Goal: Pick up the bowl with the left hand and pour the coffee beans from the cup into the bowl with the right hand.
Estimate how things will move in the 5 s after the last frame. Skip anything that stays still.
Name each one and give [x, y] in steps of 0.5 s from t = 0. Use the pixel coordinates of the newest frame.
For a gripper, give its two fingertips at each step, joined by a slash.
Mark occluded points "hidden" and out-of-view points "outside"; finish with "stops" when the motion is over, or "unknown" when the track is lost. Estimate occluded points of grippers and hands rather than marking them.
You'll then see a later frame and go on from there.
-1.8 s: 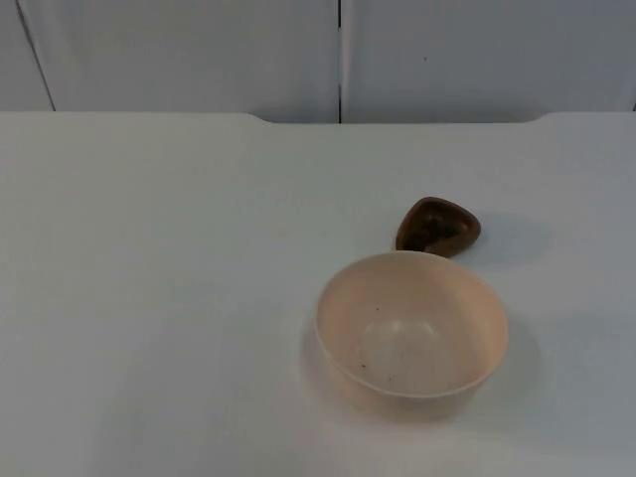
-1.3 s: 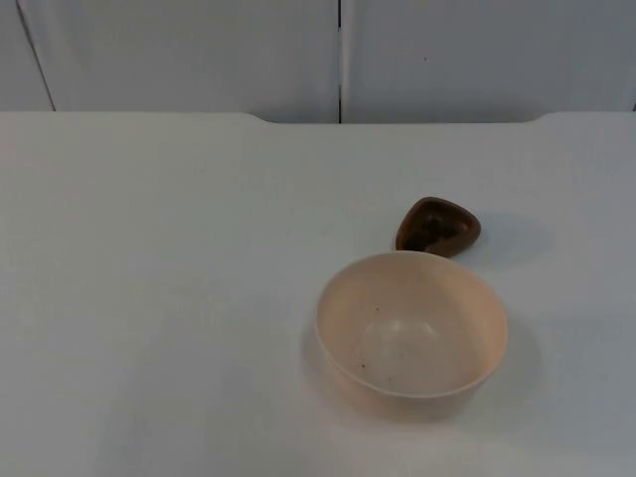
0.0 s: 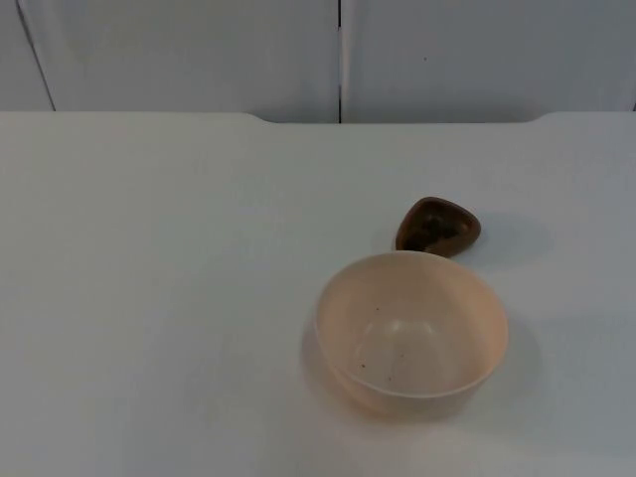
robot's left gripper: outside outside outside outside outside [169, 39]/[280, 21] [223, 111]/[337, 114] [227, 176]/[336, 192] [235, 227]/[340, 243] [222, 262]/[324, 266] [225, 273]/[324, 269]

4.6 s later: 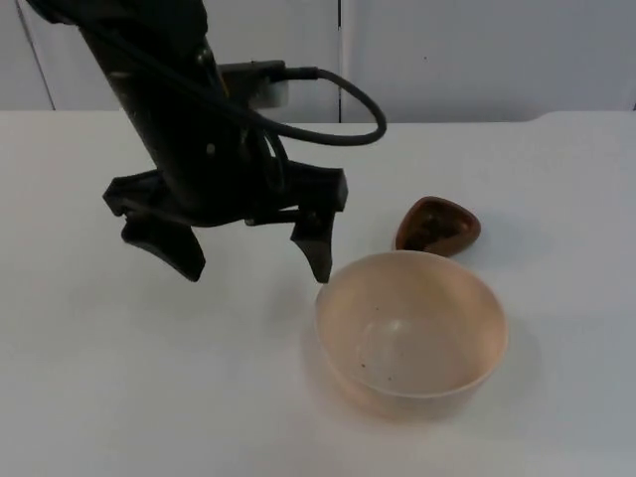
pale pink bowl: [411, 329] [411, 329] [410, 329] [410, 329] [410, 329] [410, 329] [380, 322] [369, 291] [337, 261] [323, 278] [356, 296]
robot's left gripper: [214, 272]/[314, 273] [221, 284]/[320, 279] [241, 305]/[338, 296] [241, 327]/[336, 320] [244, 322]/[338, 315] [257, 325]/[323, 320] [291, 323]/[299, 322] [291, 299]/[292, 299] [248, 255]/[249, 255] [238, 274]/[240, 274] [260, 284]/[261, 284]

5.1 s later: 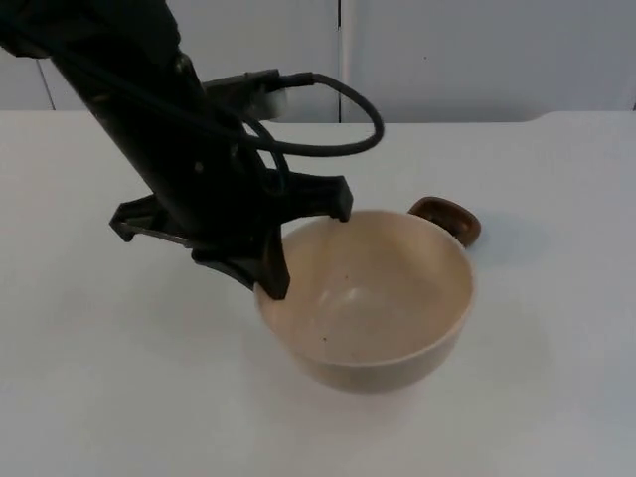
pale pink bowl: [365, 299] [378, 302] [372, 298] [346, 291] [338, 292] stops
robot's left gripper: [280, 293]/[281, 292] [297, 296]/[298, 296] [297, 286]/[298, 286] [256, 281]/[258, 281] stops
robot's right gripper: outside outside outside outside outside outside outside [471, 100]/[536, 74] [450, 158]/[509, 131] [440, 194]/[495, 166] [438, 228]/[491, 201]

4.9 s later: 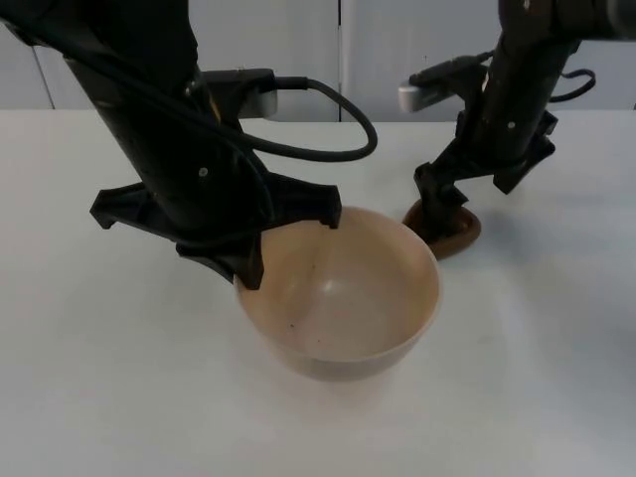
pale pink bowl: [338, 292] [338, 292] [338, 292] [338, 292] [338, 292] [338, 292] [338, 292] [340, 287] [360, 272] [365, 266] [360, 263]
brown triangular cup: [437, 229] [437, 229] [437, 229] [442, 229] [446, 217] [462, 143] [486, 35] hidden [581, 47] [520, 82] [471, 78]
coffee beans: [432, 234] [432, 234] [432, 234] [434, 234] [432, 224] [443, 152] [465, 42] hidden [553, 63] [496, 102] [450, 99]
robot's left gripper: [253, 280]/[254, 280] [253, 280]/[254, 280] [253, 280]/[254, 280] [253, 280]/[254, 280] [253, 280]/[254, 280] [253, 280]/[254, 280] [253, 280]/[254, 280] [256, 275]/[257, 275] [278, 271]/[279, 271] [281, 268]/[282, 267] [274, 267]/[275, 267]
robot's right gripper: [437, 222]/[491, 194] [441, 228]/[485, 205] [442, 227]/[481, 207] [458, 222]/[468, 217] [464, 209]/[473, 206] [477, 166]/[485, 162] [515, 21]/[526, 18] outside [608, 11]/[620, 8] [538, 75]/[550, 69] [499, 34]/[511, 24]

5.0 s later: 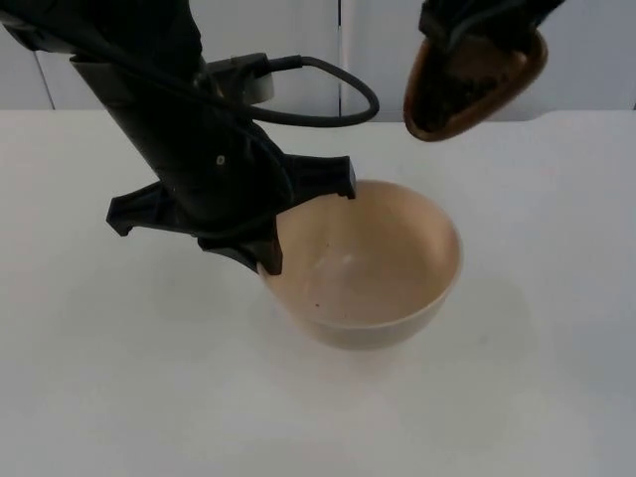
brown triangular cup: [471, 78] [450, 38] [475, 39] [462, 27] [448, 15] [435, 13] [421, 11] [418, 13] [431, 22] [451, 28] [458, 46]
coffee beans: [450, 99] [431, 65] [457, 69] [442, 62] [427, 56] [396, 152] [365, 249] [346, 308] stops
robot's right gripper: [499, 34]/[511, 24] outside outside outside outside outside outside outside outside outside outside

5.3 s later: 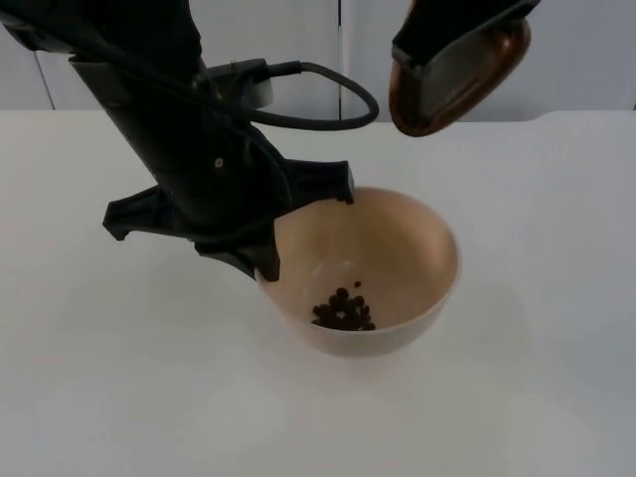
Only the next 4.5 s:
pale pink bowl: [358, 270] [355, 276] [346, 288] [268, 323] [221, 344] [219, 344] [217, 344] stops
brown triangular cup: [455, 63] [474, 91] [495, 102] [494, 181] [487, 242] [469, 278] [451, 314] [446, 319] stops
coffee beans: [343, 313] [340, 318] [332, 331] [260, 366] [217, 388] stops
robot's left gripper: [271, 273]/[272, 273] [269, 276]/[270, 276] [258, 288]/[260, 288] [188, 348]/[189, 348] [132, 354]/[133, 354] [131, 354]/[133, 354] [131, 354]/[133, 354] [131, 354]/[133, 354] [107, 364]/[147, 360] [83, 347]/[177, 337]
robot's right gripper: [480, 23]/[493, 10] [502, 66]/[515, 56] [533, 85]/[545, 82] [531, 177]/[543, 175] [521, 221]/[533, 221] [495, 276]/[507, 275] [483, 319]/[495, 319] [481, 316]/[492, 316] [453, 313]/[513, 314] [450, 221]/[513, 222]

